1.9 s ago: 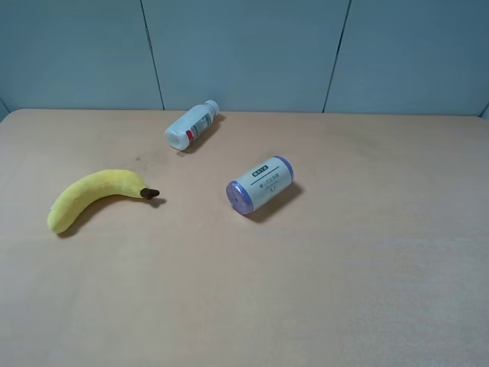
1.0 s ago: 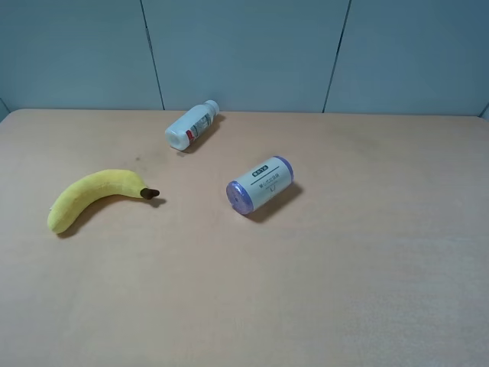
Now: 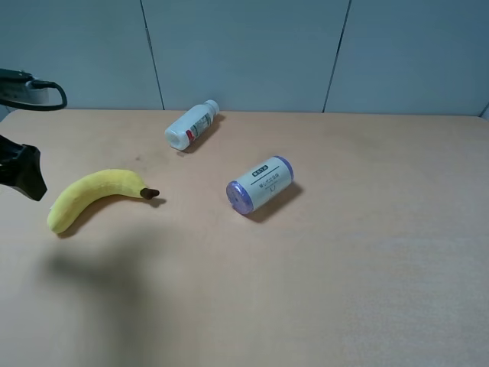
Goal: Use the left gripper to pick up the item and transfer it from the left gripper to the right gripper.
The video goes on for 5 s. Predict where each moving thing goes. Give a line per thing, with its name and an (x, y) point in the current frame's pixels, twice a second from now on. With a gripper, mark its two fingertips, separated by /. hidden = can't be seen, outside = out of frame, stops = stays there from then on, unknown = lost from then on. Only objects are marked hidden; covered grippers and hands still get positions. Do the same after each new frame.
yellow plush banana: (99, 194) (99, 194) (99, 194) (100, 188) (114, 157) (153, 153) (213, 183) (237, 196) (240, 197) (239, 194) (238, 189)
left gripper: (40, 200)/(0, 186) (75, 218)/(19, 202) (84, 231)/(44, 220) (71, 217)/(55, 207) (80, 188)/(64, 176) (110, 184)/(98, 168) (159, 220)/(152, 197) (178, 236)/(174, 210) (180, 238)/(176, 211) (182, 235)/(178, 209) (186, 232)/(181, 205)
right gripper: outside outside outside outside outside outside (482, 203)/(487, 138) (421, 211)/(447, 141) (319, 233)/(355, 165) (255, 239)/(291, 177) (241, 230)/(273, 178)

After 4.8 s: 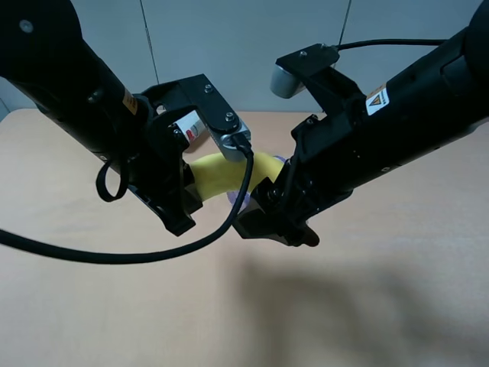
yellow plush banana: (238, 190) (236, 188) (233, 187) (231, 186) (230, 186) (229, 186) (229, 185) (228, 182) (224, 172) (221, 164) (220, 162)
left gripper: (185, 232)/(181, 206) (187, 230)/(182, 203) (190, 227)/(183, 201) (196, 215)/(173, 195) (203, 196)/(156, 186) (142, 168)/(49, 146) outside outside outside outside outside
right gripper: (238, 230)/(273, 174) (250, 230)/(273, 185) (262, 229)/(273, 195) (267, 229)/(274, 200) (267, 229)/(274, 200) (267, 229)/(274, 200) (266, 228)/(273, 199) (265, 226)/(272, 196) (260, 216)/(267, 188) (255, 209)/(264, 180) (255, 207)/(263, 179)

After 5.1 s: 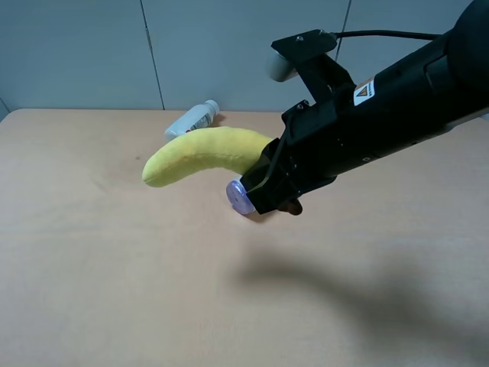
yellow plush banana: (219, 161) (220, 156) (275, 129) (353, 120) (390, 142) (384, 180) (387, 198) (387, 206) stops
right gripper: (254, 206)/(263, 178) (254, 202)/(263, 174) (293, 159)/(314, 149) (363, 146)/(388, 140) (398, 164)/(423, 158) (389, 195)/(418, 191) (378, 207)/(424, 207) (382, 199)/(436, 199) (416, 151)/(479, 151) outside outside

